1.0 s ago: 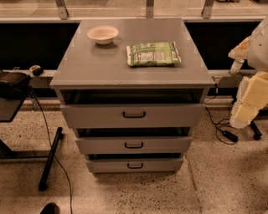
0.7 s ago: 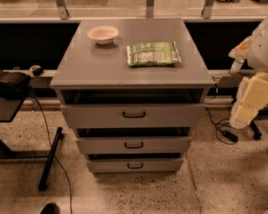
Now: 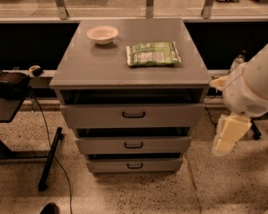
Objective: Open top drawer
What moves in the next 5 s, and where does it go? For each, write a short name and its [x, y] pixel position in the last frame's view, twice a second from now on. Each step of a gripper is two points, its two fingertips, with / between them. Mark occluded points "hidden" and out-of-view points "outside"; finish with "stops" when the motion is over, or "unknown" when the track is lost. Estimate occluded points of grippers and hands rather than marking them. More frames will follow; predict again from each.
grey drawer with black handle: [133, 110] [133, 110] [133, 110] [133, 110] [133, 110] [133, 110] [133, 110] [133, 117] [134, 123] [134, 126] [134, 126]
white gripper with yellow fingers: [218, 153]/[211, 84] [206, 153]/[199, 91] [195, 153]/[188, 98] [184, 151]/[178, 101] [176, 144]/[170, 99] [171, 139]/[165, 99] [168, 136]/[162, 102] [173, 143]/[165, 114] [178, 150]/[168, 126] [192, 163]/[177, 132] [186, 149]/[175, 125]

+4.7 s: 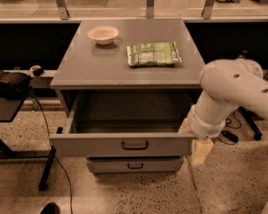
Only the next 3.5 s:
grey drawer with black handle: [134, 126] [134, 126] [134, 127] [134, 128] [134, 129] [134, 133] [134, 137] [134, 139]
white gripper with yellow fingers: [196, 164]/[180, 133] [182, 141]/[173, 121] [172, 134]/[166, 121] [163, 135]/[160, 126] [155, 137]/[154, 132] [157, 142]/[155, 136] [158, 147]/[157, 141] [161, 155]/[159, 149]

